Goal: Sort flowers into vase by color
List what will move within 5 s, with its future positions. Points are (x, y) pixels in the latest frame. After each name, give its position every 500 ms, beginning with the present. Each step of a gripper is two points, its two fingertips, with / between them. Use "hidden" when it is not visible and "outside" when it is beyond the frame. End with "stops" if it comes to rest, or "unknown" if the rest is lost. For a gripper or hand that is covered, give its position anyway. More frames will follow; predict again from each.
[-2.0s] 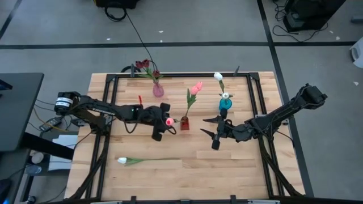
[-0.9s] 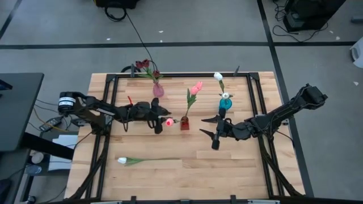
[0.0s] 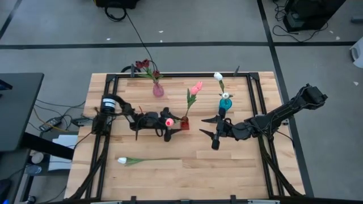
red glass vase: (185, 124) (184, 121) (173, 108) (177, 103) stops
white tulip: (142, 160) (142, 160) (142, 160) (142, 160) (142, 160) (142, 160) (142, 160) (142, 161) (142, 163) (141, 161) (146, 149)
robot's left gripper: (181, 119)/(182, 130) (185, 118)/(186, 126) (172, 106)/(177, 112) (174, 101)/(181, 106) (175, 99)/(181, 105) (171, 101)/(179, 108) (168, 130)/(167, 141) (161, 158)/(157, 166) (147, 157)/(146, 166) (143, 157)/(142, 163) (144, 157)/(144, 157)

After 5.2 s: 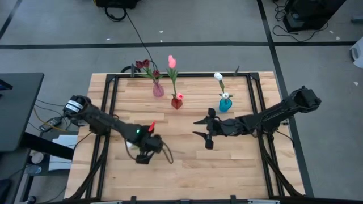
white tulip: (150, 143) (157, 131) (160, 132) (165, 125) (170, 112) (167, 118) (166, 120) (172, 122) (188, 119) (206, 110) (210, 99)
robot's left gripper: (150, 148)/(150, 149) (155, 130)/(155, 130) (158, 129)/(158, 129) (168, 133)/(167, 137) (174, 147)/(174, 150) (178, 123)/(178, 128) (182, 120)/(182, 128) (182, 121)/(182, 122) (198, 122)/(198, 123) (215, 112)/(215, 113) (218, 97)/(218, 98)
robot's right gripper: (193, 132)/(194, 123) (185, 138)/(186, 130) (184, 132)/(185, 128) (188, 126)/(188, 126) (194, 118)/(194, 118) (194, 126)/(195, 126) (193, 131)/(193, 130) (195, 134)/(196, 127) (212, 128)/(215, 121) (227, 117)/(231, 112) (229, 112)/(234, 107)

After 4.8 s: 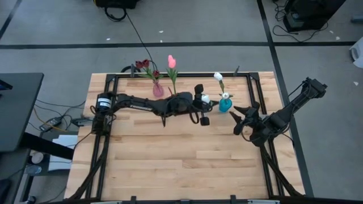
white tulip: (210, 103) (210, 95) (210, 93) (211, 95) (209, 102) (206, 109) (214, 109) (222, 109) (236, 96) (243, 82) (236, 76)
robot's left gripper: (219, 103)/(219, 103) (219, 96)/(219, 96) (220, 95)/(220, 95) (219, 98)/(220, 98) (217, 97)/(217, 97) (214, 112)/(214, 112) (215, 117)/(215, 117) (211, 118)/(210, 124) (201, 131)/(200, 136) (198, 129)/(197, 134) (197, 129)/(197, 134)
robot's right gripper: (230, 112)/(234, 107) (229, 112)/(233, 107) (228, 113)/(232, 108) (228, 113)/(232, 108) (226, 115)/(230, 109) (216, 120)/(220, 114) (209, 120)/(211, 115) (217, 117)/(217, 116) (230, 109)/(230, 109) (237, 93)/(237, 92) (232, 86)/(232, 86)

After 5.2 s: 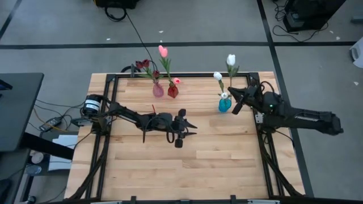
white tulip: (231, 74) (230, 75) (228, 79) (219, 88) (218, 90) (218, 90) (215, 91) (206, 93) (201, 94) stops
blue glass vase: (225, 105) (225, 105) (224, 105) (223, 105) (222, 104) (222, 104) (219, 104) (212, 105) (207, 105) stops
robot's left gripper: (197, 128)/(197, 133) (197, 127)/(197, 133) (197, 128)/(197, 133) (196, 128)/(195, 133) (195, 128)/(195, 133) (195, 128)/(195, 133) (194, 129)/(194, 134) (192, 130)/(191, 134) (179, 120)/(179, 125) (159, 114)/(160, 118) (149, 107)/(151, 111)
robot's right gripper: (228, 89)/(229, 88) (228, 86)/(228, 86) (225, 92)/(226, 91) (222, 97)/(225, 94) (227, 95)/(232, 92) (230, 100)/(235, 98) (226, 104)/(230, 102) (214, 105)/(219, 102) (214, 102)/(218, 99) (222, 96)/(226, 92) (231, 97)/(234, 92)

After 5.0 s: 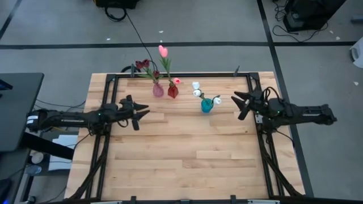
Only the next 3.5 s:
robot's right gripper: (231, 97)/(234, 92) (229, 107)/(230, 103) (230, 120)/(229, 117) (232, 122)/(231, 119) stops

